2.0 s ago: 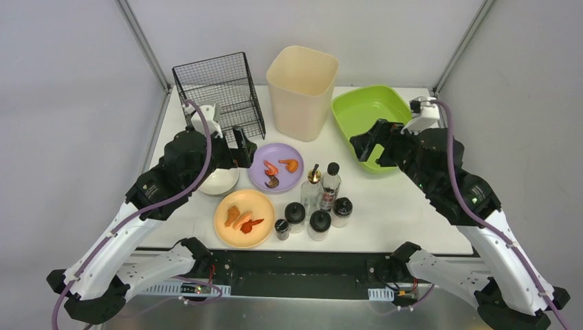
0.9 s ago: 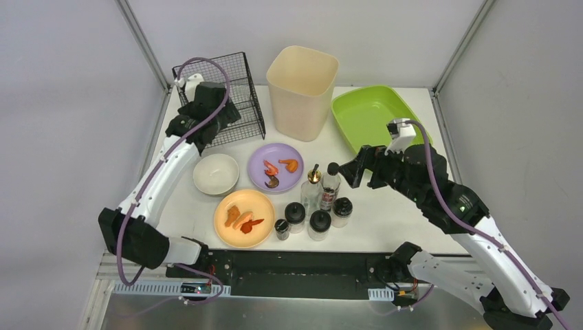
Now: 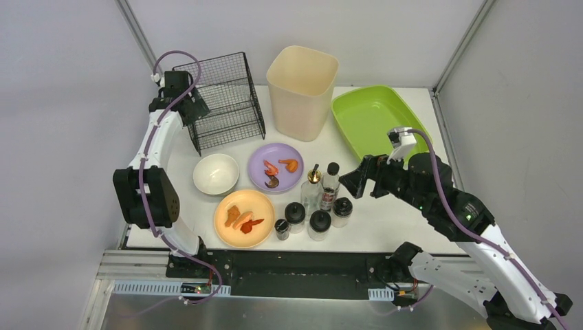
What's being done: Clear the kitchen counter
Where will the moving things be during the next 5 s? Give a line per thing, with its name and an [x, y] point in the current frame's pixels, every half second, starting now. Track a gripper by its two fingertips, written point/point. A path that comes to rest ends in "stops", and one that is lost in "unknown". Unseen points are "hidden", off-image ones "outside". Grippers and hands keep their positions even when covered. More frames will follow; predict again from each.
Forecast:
black wire rack: [220, 103] [220, 103] [221, 102] [225, 104] [228, 106] stops
robot's left gripper: [181, 124]/[201, 113] [184, 128]/[202, 122] [191, 126]/[195, 125] [195, 126]/[195, 126] [200, 133]/[203, 132] [188, 134]/[207, 128] [189, 171]/[208, 160] [189, 188]/[206, 178] [196, 196]/[210, 186] [205, 190]/[206, 189] [204, 191]/[205, 190]
robot's right gripper: [340, 178]/[363, 171] [339, 180]/[363, 173] [339, 180]/[362, 173] [339, 180]/[362, 174] [339, 184]/[361, 177] [338, 184]/[360, 177] [336, 187]/[358, 179] stops

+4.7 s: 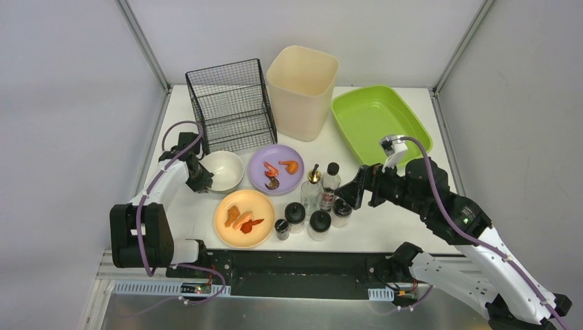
white bowl: [221, 171] [218, 170] [218, 162] [231, 149] [244, 142] [245, 143] [245, 143] [247, 144] [252, 144] [278, 129] [353, 85]
robot's left gripper: [206, 189]/[207, 188] [202, 190]/[203, 189] [201, 178]/[202, 177] [216, 164]/[217, 163] [228, 153]/[229, 153] [227, 153]/[228, 153] [227, 154]/[229, 153] [229, 154]/[231, 153] [222, 151]/[238, 145] [211, 153]/[230, 147] [214, 168]/[232, 163]
robot's right gripper: [335, 190]/[356, 182] [334, 186]/[357, 179] [338, 167]/[363, 161] [309, 139]/[336, 133] [268, 125]/[295, 119] [257, 136]/[282, 129] [261, 139]/[278, 135] [270, 140]/[271, 139] [274, 145]/[276, 144] [295, 127]/[296, 126] [373, 93]/[375, 93]

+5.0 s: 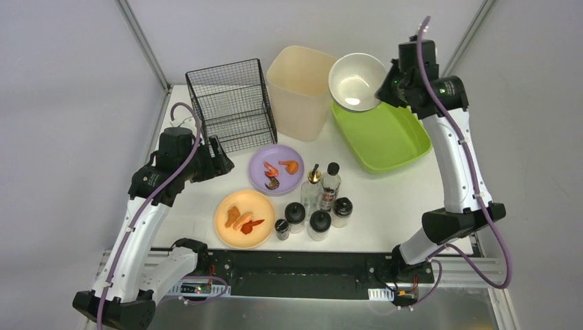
white bowl: [358, 82] [390, 95] [382, 106] [377, 110] [370, 107] stops
robot's left gripper: [214, 169]/[233, 164] [221, 173]/[240, 169] [222, 176]/[241, 172] [223, 177]/[241, 174] [224, 178]/[243, 174] [226, 178]/[244, 175] [226, 178]/[244, 174] [225, 177]/[245, 173] [223, 178]/[247, 173] [239, 184]/[263, 185] [267, 186]/[289, 198]
robot's right gripper: [379, 94]/[381, 95] [406, 112]/[408, 113] [394, 129]/[395, 130] [389, 123]/[390, 124] [382, 120]/[383, 121] [378, 120]/[379, 121] [371, 111]/[382, 123] [376, 100]/[391, 117] [382, 97]/[402, 114] [353, 127]/[379, 136] [339, 162]/[366, 164]

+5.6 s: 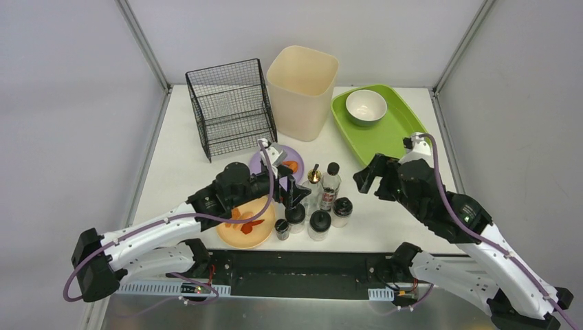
glass bottle with gold spout: [312, 191] [312, 191] [311, 191] [310, 189] [309, 189] [307, 187] [297, 165] [284, 138] [272, 110] [261, 80] hidden
robot's left gripper: [294, 170]/[311, 189] [307, 170]/[322, 192] [312, 169]/[325, 187] [316, 174]/[321, 181] [316, 174]/[320, 180] [314, 171]/[318, 178] [312, 154]/[317, 162] [302, 120]/[308, 127] [283, 82]/[291, 88] [264, 46]/[272, 50] [250, 14]/[259, 17]
robot's right gripper: [355, 175]/[381, 179] [357, 179]/[382, 184] [355, 184]/[379, 189] [352, 185]/[376, 191] [351, 186]/[375, 192] [350, 186]/[374, 192] [349, 186]/[373, 191] [346, 181]/[370, 186] [341, 177]/[365, 181] [329, 177]/[351, 179] [322, 177]/[344, 179]

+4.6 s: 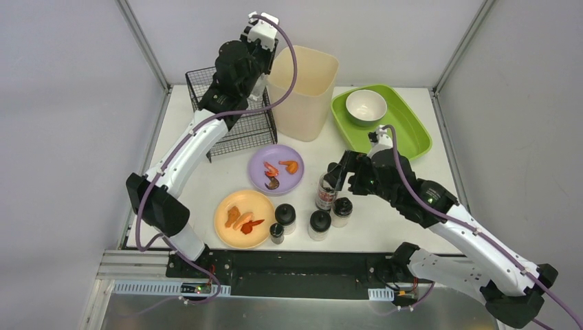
glass bottle with gold spout: [259, 73] hidden hidden hidden hidden hidden hidden hidden hidden [249, 82] [249, 82]
robot's left gripper: [261, 39]/[270, 42] [249, 10]/[258, 13] [250, 18]/[258, 20] [236, 20]/[244, 20] [236, 35]/[243, 33] [237, 41]/[245, 39] [241, 54]/[248, 53] [241, 56]/[249, 54] [239, 54]/[256, 50] [237, 37]/[257, 34] [243, 65]/[264, 66]
robot's right gripper: [326, 176]/[348, 179] [322, 177]/[344, 178] [322, 179]/[345, 181] [321, 181]/[344, 183] [320, 185]/[343, 187] [319, 184]/[342, 186] [319, 185]/[341, 187] [319, 186]/[342, 188] [320, 185]/[343, 187] [323, 186]/[346, 188] [342, 177]/[366, 180]

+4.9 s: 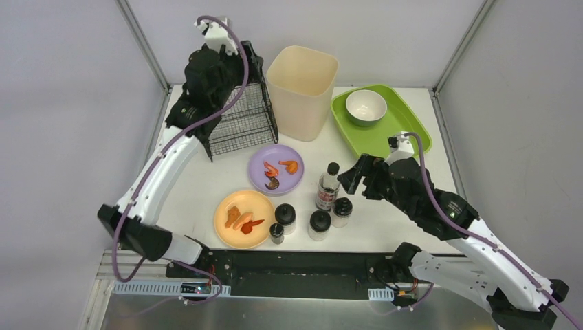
bottle with red label and black cap: [329, 188] [329, 188] [329, 188] [329, 188] [329, 188] [329, 188] [329, 188] [329, 175] [319, 146] [290, 109] [253, 77]
robot's left gripper: [241, 58]/[262, 58] [281, 135]/[300, 144] [302, 175]/[320, 194] [318, 170]/[335, 191] [329, 166]/[346, 187] [335, 166]/[345, 179] [337, 168]/[343, 175] [337, 161]/[343, 168] [333, 125]/[340, 131] [289, 76]/[298, 80] [240, 36]/[252, 38]
robot's right gripper: [339, 176]/[364, 179] [360, 174]/[387, 178] [366, 175]/[394, 179] [367, 176]/[395, 181] [366, 177]/[394, 182] [364, 179]/[392, 184] [363, 181]/[391, 186] [362, 181]/[391, 186] [362, 180]/[390, 185] [356, 177]/[384, 182] [346, 177]/[374, 180]

